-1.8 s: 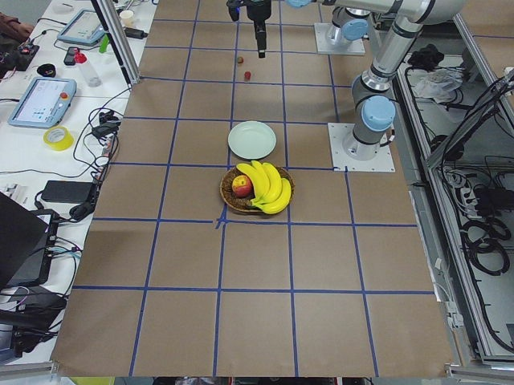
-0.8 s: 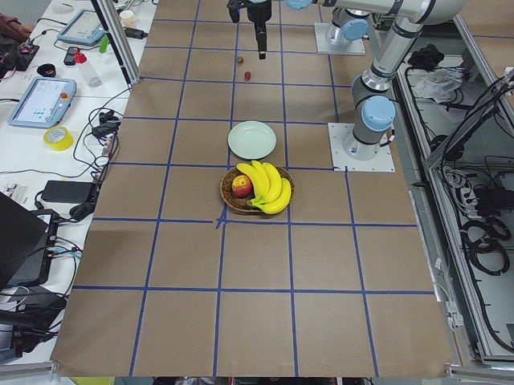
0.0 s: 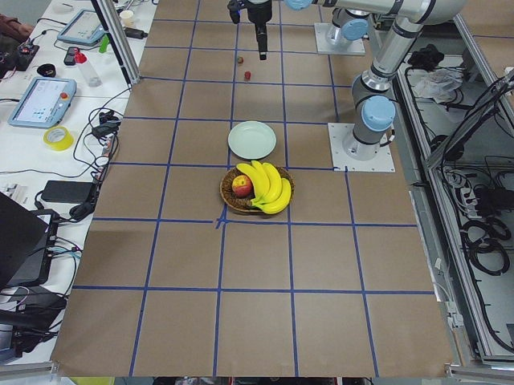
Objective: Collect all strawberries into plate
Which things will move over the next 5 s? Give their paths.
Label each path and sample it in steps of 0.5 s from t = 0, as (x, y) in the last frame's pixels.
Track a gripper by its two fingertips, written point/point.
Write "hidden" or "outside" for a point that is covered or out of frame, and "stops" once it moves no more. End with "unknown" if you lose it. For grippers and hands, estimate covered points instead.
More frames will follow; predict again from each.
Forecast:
red strawberry: (247, 75) (247, 75) (247, 75) (247, 75) (247, 75) (247, 75) (247, 75) (247, 75) (247, 75) (248, 81) (249, 89)
robot's right gripper: outside outside outside (243, 3)/outside (233, 37)/(235, 25) (238, 68)/(239, 58) (243, 80)/(243, 70) (247, 80)/(248, 71) (247, 79)/(247, 74) (242, 79)/(243, 76) (247, 93)/(248, 90)

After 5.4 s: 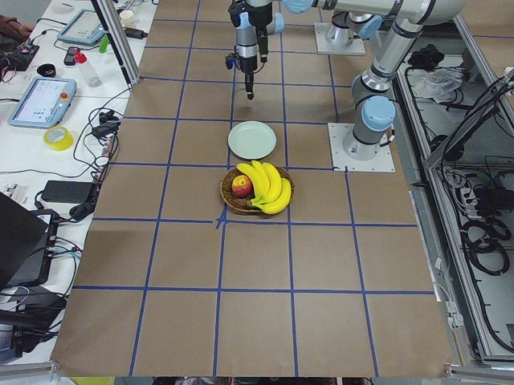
red strawberry: hidden hidden hidden hidden (240, 59) (240, 59) (240, 60) (243, 71) (246, 82) (249, 93) (250, 99)
robot's right gripper: (250, 100)/(251, 96) (247, 95)/(249, 86) (234, 73)/(234, 62) (232, 63)/(232, 51) (241, 66)/(240, 56) (244, 67)/(243, 60) (242, 64)/(241, 62) (242, 69)/(242, 67) (253, 88)/(253, 87) (257, 97)/(257, 95) (248, 79)/(249, 68)

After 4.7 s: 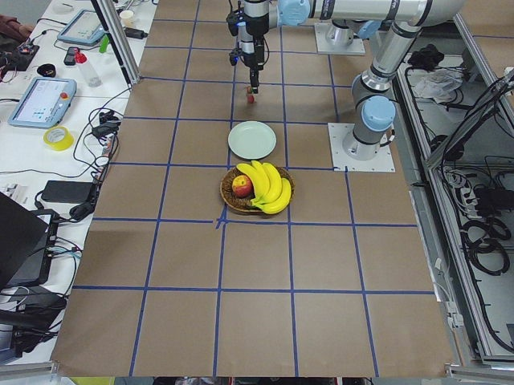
robot's right gripper: (256, 94)/(257, 87) (242, 63)/(242, 52) (251, 46)/(251, 34) (260, 49)/(259, 38) (261, 50)/(261, 41) (261, 50)/(261, 45) (255, 48)/(255, 44) (242, 58)/(243, 55) (240, 86)/(241, 85) (248, 103)/(249, 101) (249, 106)/(250, 101)

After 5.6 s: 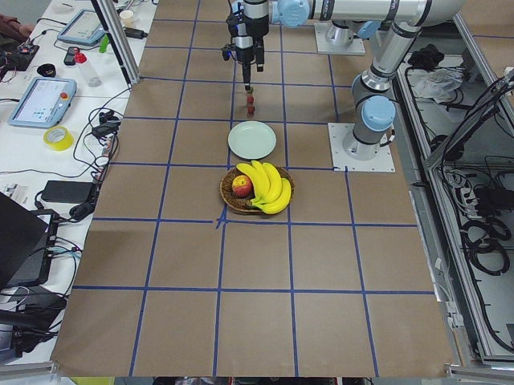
red strawberry: (250, 99) (250, 99) (250, 99) (250, 99) (250, 99) (250, 99) (250, 99) (248, 98) (245, 95) (233, 99) (235, 117)
robot's left gripper: (260, 72)/(258, 58) (260, 75)/(258, 60) (252, 84)/(250, 68) (243, 90)/(246, 74) (243, 97)/(250, 82) (245, 101)/(254, 87) (245, 106)/(253, 92) (248, 107)/(254, 98) (245, 102)/(248, 97) (235, 100)/(237, 95) (239, 124)/(240, 118)
robot's right gripper: (248, 91)/(249, 83) (243, 54)/(243, 44) (248, 17)/(249, 7) outside outside stops

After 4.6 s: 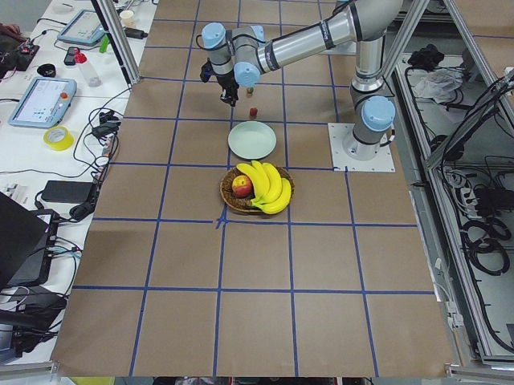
red strawberry: (230, 99) (236, 122) (238, 132) (237, 133) stops
robot's left gripper: (234, 105)/(236, 100) (242, 128)/(243, 122) (253, 142)/(253, 136) (250, 146)/(251, 132) (243, 126)/(240, 110) (250, 107)/(241, 93) (259, 108)/(249, 97) (259, 113)/(249, 102) (259, 115)/(250, 106) (257, 114)/(253, 109) (253, 111)/(250, 107)

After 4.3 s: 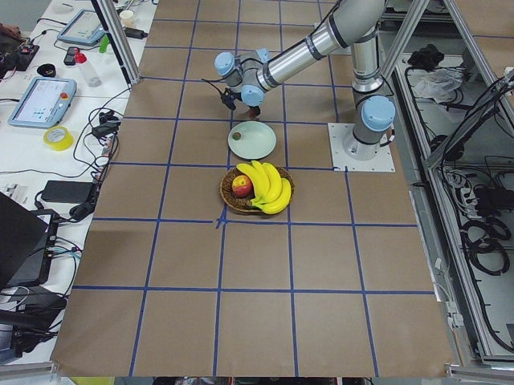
red strawberry: (253, 112) (246, 111) (240, 109) (241, 115) (251, 128) (262, 141) (266, 142) stops
robot's left gripper: (258, 115)/(252, 107) (256, 113)/(252, 109) (244, 107)/(241, 103) (245, 121)/(243, 117) (257, 134)/(254, 129) (258, 138)/(253, 128) (248, 129)/(240, 115) (237, 106)/(232, 90) (241, 93)/(242, 77) (239, 96)/(246, 81) (243, 97)/(250, 84)

